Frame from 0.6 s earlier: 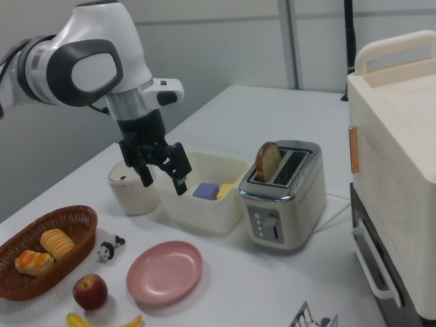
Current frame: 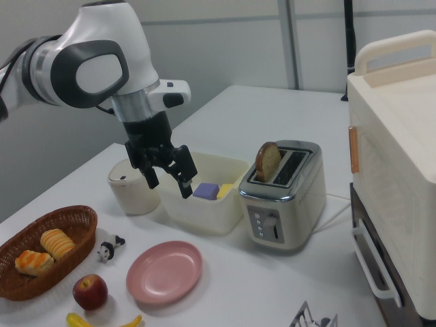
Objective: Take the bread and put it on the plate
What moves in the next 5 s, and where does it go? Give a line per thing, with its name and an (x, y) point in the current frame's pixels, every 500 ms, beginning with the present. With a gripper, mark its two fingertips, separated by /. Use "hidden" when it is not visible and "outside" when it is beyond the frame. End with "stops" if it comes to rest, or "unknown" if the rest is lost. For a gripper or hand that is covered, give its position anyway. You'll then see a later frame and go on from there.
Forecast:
slice of toast bread: (270, 171) (270, 171) (270, 171) (270, 171) (270, 171) (269, 159) (268, 144) (267, 129) (232, 146) (192, 169) (156, 212)
gripper: (188, 195)/(157, 187) (207, 183)/(176, 176) (237, 171)/(207, 165) (263, 169)/(234, 164) (267, 165)/(246, 162) (264, 169)/(261, 168) (265, 168)/(262, 168) (260, 130)/(257, 130) (237, 112)/(234, 113) (191, 146)/(187, 146) (150, 202)/(147, 201)

